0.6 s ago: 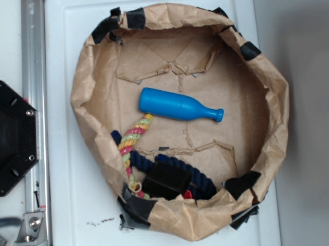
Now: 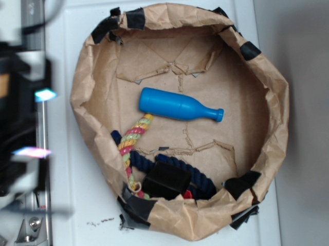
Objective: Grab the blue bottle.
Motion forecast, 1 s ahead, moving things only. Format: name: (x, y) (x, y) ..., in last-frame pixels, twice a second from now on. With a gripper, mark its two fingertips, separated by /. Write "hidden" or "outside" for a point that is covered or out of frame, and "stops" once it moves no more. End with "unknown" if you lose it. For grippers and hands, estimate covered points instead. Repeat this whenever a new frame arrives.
blue plastic bottle: (178, 106) (177, 109) (174, 116)
robot's right gripper: (24, 85)/(23, 168) (183, 76)/(184, 131) (186, 89)/(182, 132)

